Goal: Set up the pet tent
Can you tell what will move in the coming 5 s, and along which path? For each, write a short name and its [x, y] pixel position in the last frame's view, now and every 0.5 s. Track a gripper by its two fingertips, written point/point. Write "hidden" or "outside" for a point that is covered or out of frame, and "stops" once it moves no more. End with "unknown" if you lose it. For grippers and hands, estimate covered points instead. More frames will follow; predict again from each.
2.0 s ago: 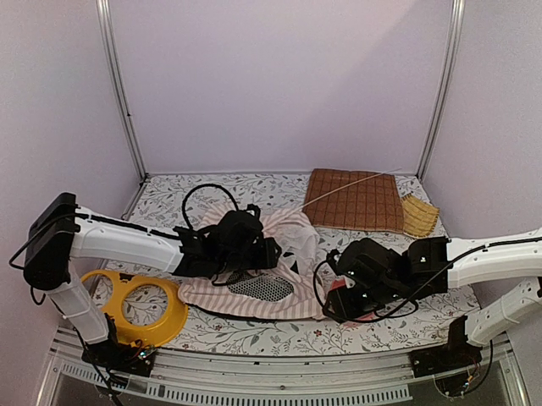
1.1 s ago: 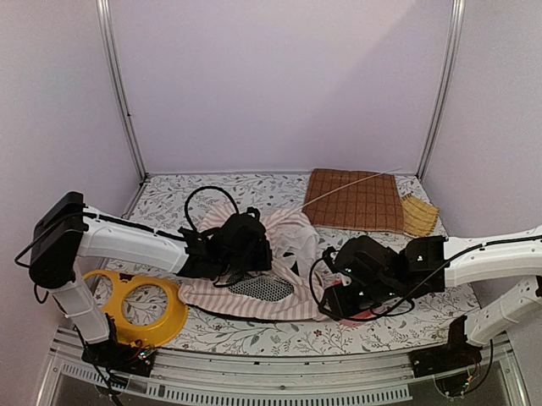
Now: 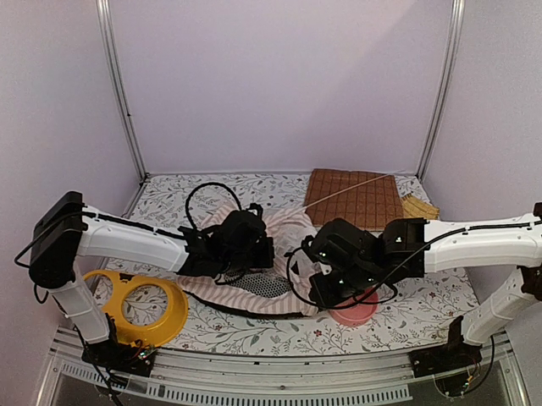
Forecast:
pink striped pet tent: [253, 266] [255, 268] [257, 269] [257, 269] [257, 269] [257, 269] [257, 269] [257, 259] [254, 237] [241, 261] [234, 269]
robot's left gripper: [271, 250]/[272, 250] [273, 248]/[274, 248] [251, 218]/[270, 216] [186, 203]/[203, 198] [194, 186]/[210, 184] [236, 207]/[252, 210] [272, 221]/[288, 231] [276, 223]/[277, 223] [277, 177]/[278, 178] [278, 210]/[278, 211] [272, 229]/[272, 230]
robot's right gripper: [311, 297]/[312, 297] [304, 296]/[306, 295] [296, 285]/[312, 279] [280, 264]/[305, 256] [274, 272]/[304, 260] [311, 212]/[338, 211] [322, 209]/[348, 208] [329, 206]/[356, 205] [334, 165]/[362, 162] [341, 158]/[364, 148] [310, 222]/[320, 203]

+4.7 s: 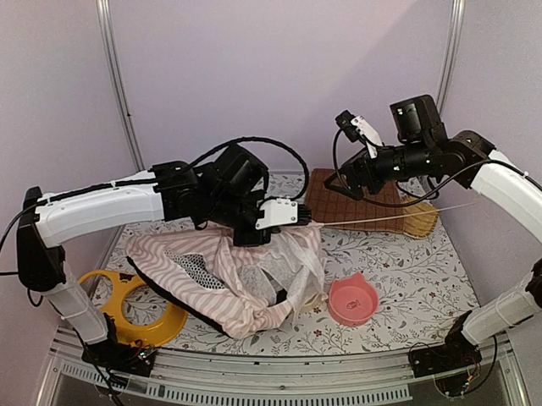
pink striped pet tent: [235, 272] [233, 265] [231, 258] [230, 218] [215, 184] [223, 161] [216, 152] [283, 51] [363, 40] [358, 46] [248, 149]
robot's left gripper: [277, 229]/[277, 230] [271, 222]/[271, 223] [274, 212]/[274, 213] [260, 123]/[279, 155] [230, 104]/[256, 116] [177, 133]/[202, 131] [141, 139]/[163, 133] [114, 101]/[128, 93] [113, 88]/[128, 79] [115, 94]/[133, 86] [79, 110]/[94, 96]
robot's right gripper: [324, 185]/[342, 169] [299, 239]/[307, 217] [295, 222]/[296, 219] [292, 198]/[292, 197] [278, 181]/[279, 181] [267, 180]/[268, 180] [264, 177]/[265, 177] [308, 90]/[310, 90] [403, 53]/[405, 53] [425, 35]/[427, 34] [281, 159]/[282, 158]

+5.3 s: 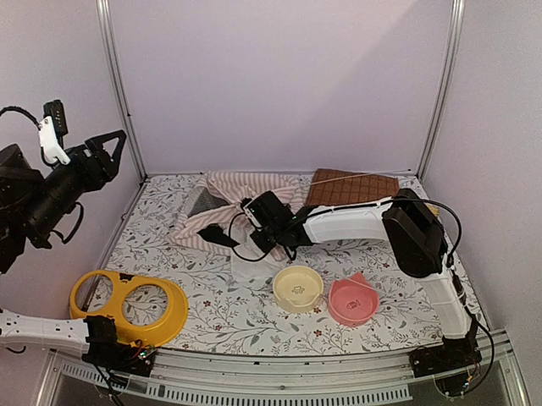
pink striped pet tent: [240, 218] [230, 219] [230, 219] [230, 219] [235, 223] [244, 229] [246, 230] [246, 230] [246, 229] [250, 224] [261, 233]
robot's left gripper: [107, 143]/[129, 134] [131, 170]/[154, 163] [146, 192]/[166, 186] [169, 194]/[187, 190] [185, 215]/[199, 214] [208, 239]/[211, 239] [195, 221]/[207, 219] [178, 220]/[194, 212] [200, 226]/[202, 225] [199, 216]/[200, 216] [200, 243]/[203, 242]
robot's right gripper: [262, 232]/[262, 231] [254, 227]/[255, 226] [247, 210]/[270, 197] [275, 238]/[294, 223] [304, 243]/[311, 237] [329, 235]/[332, 233] [310, 200]/[331, 187] [247, 204]/[265, 190] [243, 217]/[251, 210] [256, 185]/[257, 184] [270, 207]/[271, 206]

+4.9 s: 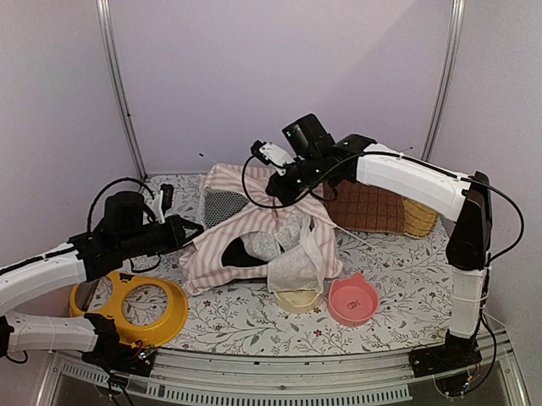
pink striped pet tent: [261, 231] [264, 245] [267, 259] stops
robot's left gripper: [202, 230]/[203, 229] [171, 238]/[181, 231] [199, 217]/[207, 212] [204, 219]/[211, 214] [204, 219]/[212, 214] [204, 217]/[212, 212] [206, 221]/[213, 216] [208, 226]/[214, 220] [207, 222]/[213, 215] [203, 209]/[209, 203] [207, 214]/[213, 210]
robot's right gripper: [267, 192]/[267, 191] [276, 244]/[276, 243] [278, 244]/[279, 243] [256, 227]/[272, 215] [239, 237]/[248, 228] [237, 228]/[243, 222] [242, 225]/[243, 225] [245, 227]/[245, 226] [246, 227]/[247, 227] [250, 231]/[250, 231] [250, 232]/[251, 231]

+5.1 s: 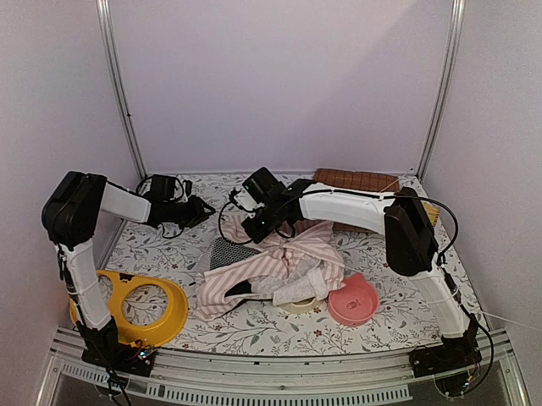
robot's left gripper: [209, 216]/[214, 211] [215, 217]/[221, 213] [218, 220]/[223, 216] [220, 218]/[223, 217] [218, 224]/[224, 221] [220, 222]/[225, 219] [224, 218]/[224, 218] [226, 204]/[226, 204] [229, 211]/[229, 211] [229, 209]/[229, 209] [230, 205]/[230, 205]
robot's right gripper: [250, 232]/[251, 231] [250, 233]/[251, 232] [250, 232]/[250, 232] [250, 233]/[251, 233] [250, 233]/[251, 233] [250, 233]/[251, 233] [250, 233]/[250, 233] [244, 222]/[245, 222] [240, 229]/[253, 219] [285, 233]/[311, 216] [351, 274]/[376, 258]

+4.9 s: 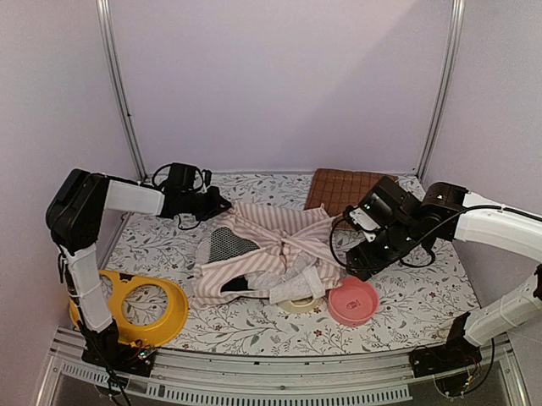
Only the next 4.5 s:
pink striped pet tent: [266, 255] [266, 254] [259, 240] [237, 223] [225, 193] [222, 192] [222, 192] [221, 194] [221, 190] [223, 181]
robot's left gripper: [230, 206]/[230, 206] [231, 202]/[231, 202] [226, 185]/[226, 185] [208, 164]/[208, 163] [208, 174]/[216, 170] [201, 173]/[212, 167] [224, 178]/[236, 173] [236, 198]/[243, 195] [248, 207]/[249, 207] [243, 208]/[243, 208]
robot's right gripper: [347, 270]/[373, 254] [353, 288]/[371, 276] [344, 271]/[345, 270] [300, 257]/[300, 257] [259, 231]/[260, 231] [255, 229]/[255, 229] [255, 228]/[255, 228] [252, 229]/[253, 229] [252, 227]/[252, 227] [253, 221]/[270, 214]

